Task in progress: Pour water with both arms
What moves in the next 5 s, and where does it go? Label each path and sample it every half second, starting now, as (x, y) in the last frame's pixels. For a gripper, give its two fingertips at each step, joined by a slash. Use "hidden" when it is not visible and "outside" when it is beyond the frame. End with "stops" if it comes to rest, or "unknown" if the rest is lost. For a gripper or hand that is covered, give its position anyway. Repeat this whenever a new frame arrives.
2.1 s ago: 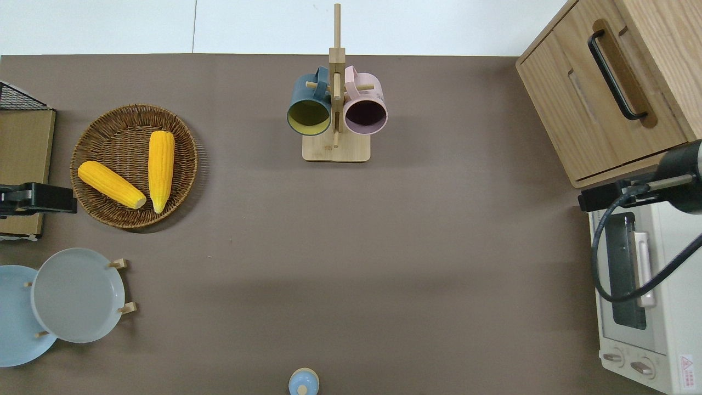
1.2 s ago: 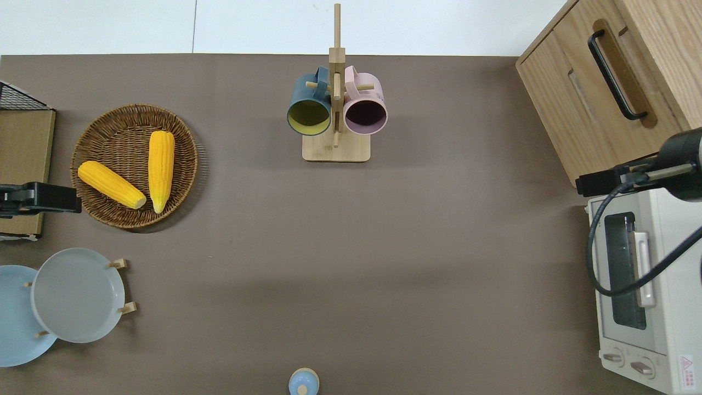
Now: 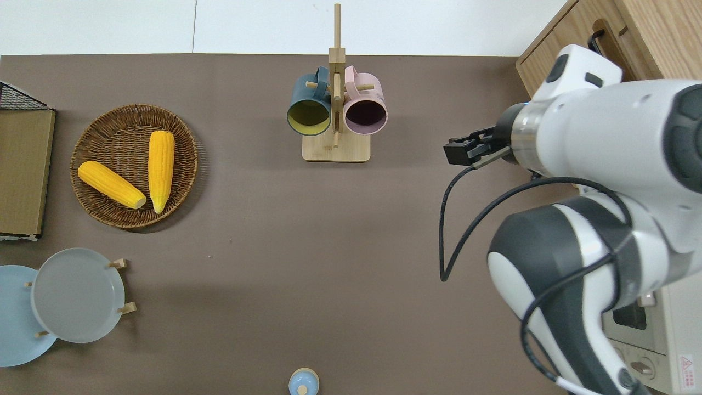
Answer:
right gripper: (449, 158)/(446, 147) (420, 155)/(416, 144) (401, 152)/(397, 141) (384, 148)/(381, 137) (373, 142)/(374, 132) (372, 133)/(381, 125) (370, 125)/(387, 119) (370, 119)/(387, 116) (372, 117)/(386, 114) (375, 117)/(385, 114) (378, 117)/(386, 114)

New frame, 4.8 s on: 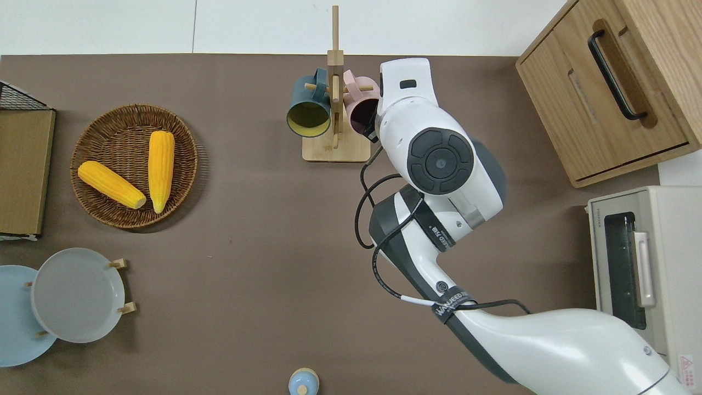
pink mug: (366, 105) (367, 105) (367, 105) (368, 105) (372, 104) (380, 104) (398, 105) (433, 109) (464, 129) (461, 164) (415, 192)
right gripper: (377, 117)/(385, 114) (379, 117)/(386, 114) (380, 116)/(388, 113) (381, 116)/(389, 113) (385, 115)/(393, 112) (393, 116)/(401, 113) (411, 117)/(419, 113) (447, 121)/(454, 117) (478, 140)/(485, 135) (474, 171)/(481, 165) (426, 196)/(433, 190)

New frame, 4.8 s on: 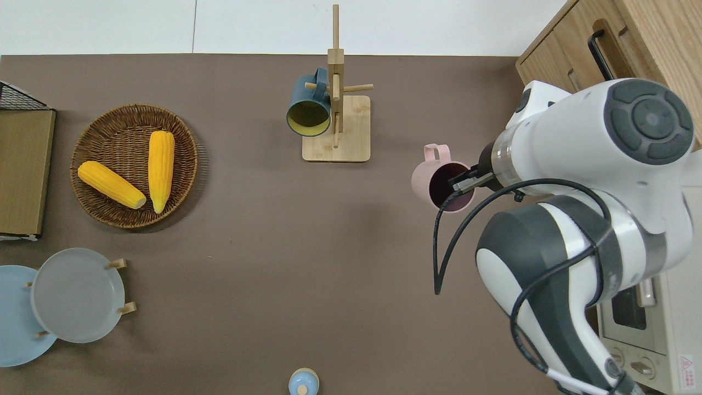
pink mug: (442, 182) (376, 207) (317, 224) (270, 232) (246, 237) (243, 242) (237, 236) stops
white and silver water bottle: hidden hidden (26, 182) (52, 207) (69, 222) (80, 229) (83, 230) (89, 231) (120, 243) (155, 265) (186, 280)
left gripper: outside outside (31, 202)/(40, 175) (70, 236)/(81, 209) (94, 256)/(105, 229) (105, 264)/(116, 237) (107, 265)/(119, 238) (114, 266)/(125, 239) (143, 281)/(154, 252) (174, 307)/(186, 276) (203, 323)/(214, 292)
right gripper: (454, 187)/(462, 180) (383, 211)/(390, 204) (321, 229)/(326, 220) (270, 235)/(275, 225) (244, 240)/(250, 229) (242, 243)/(248, 232) (238, 237)/(246, 228) (234, 238)/(241, 224) (275, 223)/(280, 210) (383, 190)/(385, 178) (486, 178)/(485, 167)

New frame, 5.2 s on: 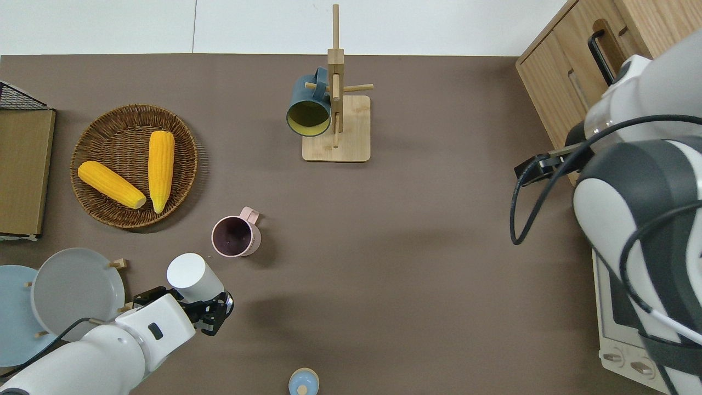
white and silver water bottle: (199, 284) (208, 280) (215, 276) (215, 272) (213, 272) (210, 271) (208, 272) stops
left gripper: (215, 327)/(225, 296) (227, 313)/(227, 289) (235, 301)/(227, 283) (235, 292)/(223, 280) (234, 290)/(221, 279) (233, 289)/(220, 278) (230, 290)/(217, 279) stops
right gripper: (519, 180)/(517, 169) (540, 191)/(539, 181) (556, 195)/(555, 185) (564, 187)/(562, 178) stops

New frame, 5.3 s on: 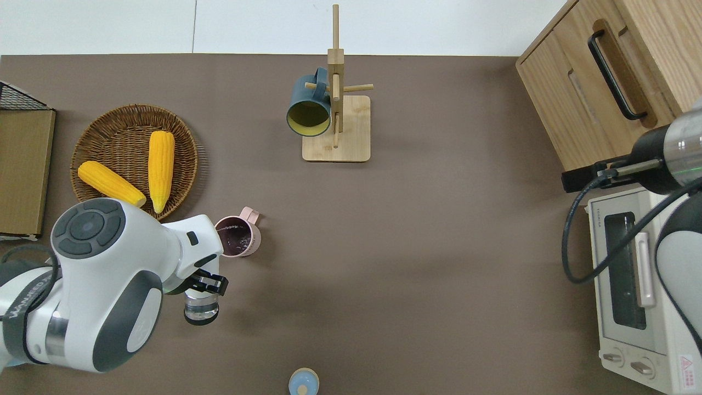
white and silver water bottle: (202, 272) (200, 271) (198, 272) (169, 261) (118, 235) (61, 205) (4, 176) hidden hidden hidden hidden
left gripper: (225, 290)/(212, 279) (223, 292)/(213, 279) (219, 299)/(215, 279) (190, 293)/(195, 268) (132, 265)/(138, 238) (66, 230)/(72, 203) (0, 196)/(5, 168) outside outside outside outside

